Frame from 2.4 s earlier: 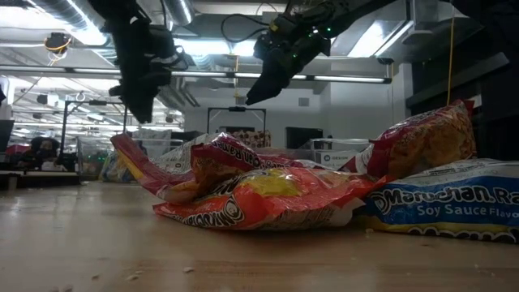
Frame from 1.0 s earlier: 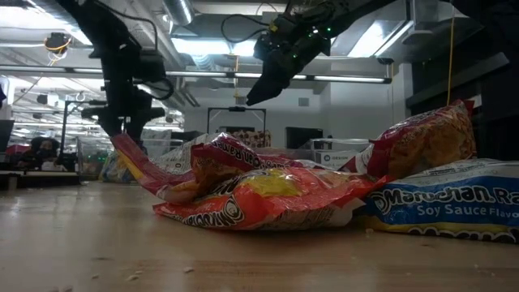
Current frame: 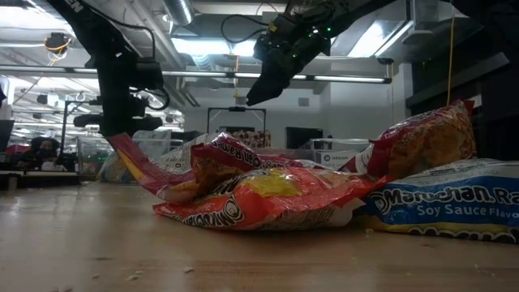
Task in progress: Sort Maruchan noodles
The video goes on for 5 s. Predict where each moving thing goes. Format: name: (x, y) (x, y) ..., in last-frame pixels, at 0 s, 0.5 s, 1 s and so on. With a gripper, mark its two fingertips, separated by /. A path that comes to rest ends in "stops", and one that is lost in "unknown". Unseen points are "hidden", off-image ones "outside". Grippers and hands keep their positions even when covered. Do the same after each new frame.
blue ramen packet: (122, 166) (115, 166) (115, 168) (113, 170) (110, 170) stops
robot's left gripper: (125, 158)/(125, 158) (121, 148)/(121, 148) (121, 160)/(126, 161) (119, 167)/(125, 168) (137, 142)/(143, 143) (119, 161)/(124, 163) (131, 163)/(137, 163) (185, 89)/(189, 86) (195, 19)/(195, 3) (144, 84)/(146, 58) (142, 162)/(162, 137)
robot's right gripper: (248, 97)/(248, 104) (248, 97)/(248, 104) (248, 97)/(249, 104) (248, 97)/(249, 104) (248, 97)/(249, 104) (248, 97)/(249, 104) (247, 97)/(249, 105) (259, 93)/(259, 103) (314, 31)/(310, 47) (349, 24)/(343, 43) (351, 20)/(344, 41)

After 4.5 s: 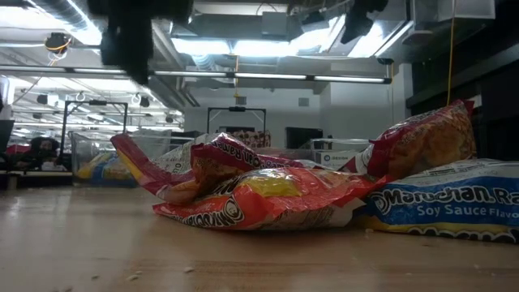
dark red ramen packet: (193, 166) (193, 166) (195, 168) (173, 178) (174, 178) (183, 176) (204, 170) (216, 151) (221, 124) (237, 95) (259, 75)
orange ramen packet: (272, 200) (272, 200) (272, 200) (288, 204) stops
robot's left gripper: (144, 84)/(146, 58) (142, 162)/(162, 137) (166, 177)/(185, 143) (148, 189)/(172, 146) (58, 172)/(103, 126) (88, 198)/(133, 152) (134, 204)/(169, 160) (187, 196)/(188, 195) (221, 105)/(221, 105) (243, 60)/(243, 60) (265, 44)/(265, 44)
robot's right gripper: (349, 24)/(343, 43) (351, 20)/(344, 41) (349, 19)/(344, 41) (349, 19)/(345, 41) (349, 19)/(344, 41) (348, 20)/(343, 41) (346, 19)/(341, 40) (346, 19)/(341, 40) (346, 16)/(341, 38) (345, 2)/(339, 24) (335, 7)/(334, 24)

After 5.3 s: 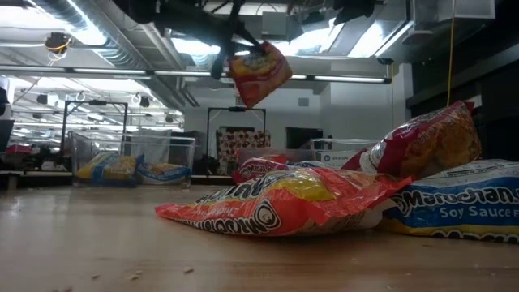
dark red ramen packet: (260, 73) (299, 88) (338, 102) (342, 122) (339, 142) (339, 160) stops
robot's left gripper: (266, 50)/(266, 50) (307, 62)/(307, 62) (343, 78)/(343, 78) (345, 99)/(345, 99) (339, 114)/(339, 113) (329, 122)/(333, 114) (321, 68)/(321, 58) (259, 69)/(256, 64) (255, 125)/(247, 113) (251, 169)/(250, 164) (257, 190)/(257, 190)
robot's right gripper: (333, 10)/(334, 24) (335, 11)/(337, 25) (334, 11)/(337, 25) (334, 11)/(337, 25) (334, 11)/(337, 25) (336, 17)/(340, 28) (348, 50)/(352, 54) (345, 45)/(346, 51) stops

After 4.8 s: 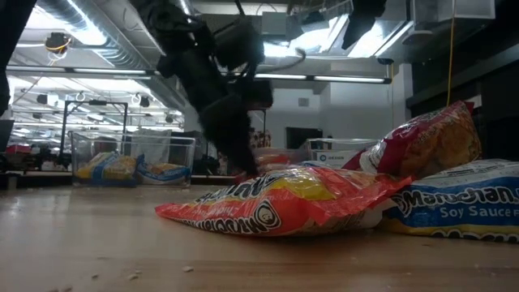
dark red ramen packet: (268, 176) (270, 177) (269, 158) (267, 128) (274, 103) (294, 96) (324, 120) (336, 143) (337, 154) stops
robot's left gripper: (257, 177)/(257, 176) (253, 194)/(254, 194) (253, 180)/(253, 179) (258, 94)/(258, 94) (273, 57)/(273, 57) (294, 64)/(294, 64) (329, 90)/(329, 90) (333, 125)/(333, 125) (310, 137)/(314, 132) (312, 106)/(314, 100) (273, 57)/(274, 52)
robot's right gripper: (344, 42)/(343, 49) (344, 42)/(343, 49) (344, 42)/(343, 49) (344, 42)/(343, 49) (342, 44)/(344, 49) (339, 41)/(344, 45) (340, 42)/(345, 45) (340, 42)/(345, 45) (340, 42)/(345, 46) (338, 46)/(344, 48) (319, 109)/(330, 108)

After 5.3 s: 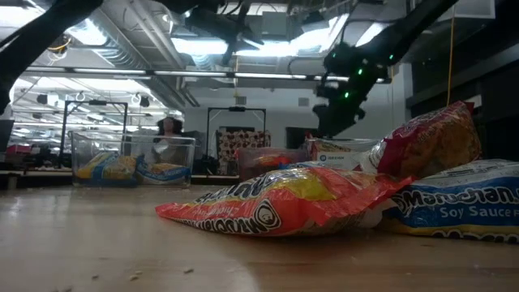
robot's left gripper: (262, 48)/(264, 44) (260, 52)/(262, 47) (265, 48)/(267, 43) (263, 53)/(265, 48) (258, 28)/(258, 21) (231, 35)/(224, 23) (162, 66)/(156, 41) (193, 94)/(197, 89) (253, 108)/(258, 100) (275, 147)/(282, 131) (284, 173)/(298, 154)
robot's right gripper: (316, 138)/(328, 136) (323, 155)/(334, 155) (327, 140)/(338, 136) (328, 168)/(338, 163) (330, 88)/(340, 86) (348, 32)/(359, 34) (348, 32)/(357, 36) (348, 33)/(357, 36) (349, 33)/(357, 36) (352, 37)/(360, 40) (353, 37)/(361, 40)

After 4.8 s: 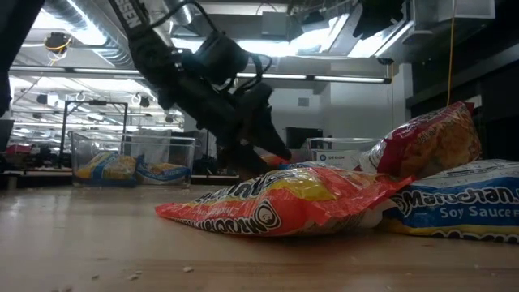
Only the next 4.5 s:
blue ramen packet: (308, 174) (308, 174) (310, 174) (311, 171) (283, 134) (246, 96) (188, 97) (162, 117) (158, 130) (151, 131)
robot's left gripper: (275, 174)/(288, 157) (283, 188)/(299, 167) (285, 184)/(298, 168) (294, 175)/(294, 174) (305, 118)/(305, 118) (248, 60)/(248, 60) (190, 68)/(190, 68) (172, 92)/(172, 92) (156, 107)/(156, 107) (151, 108)/(151, 108)

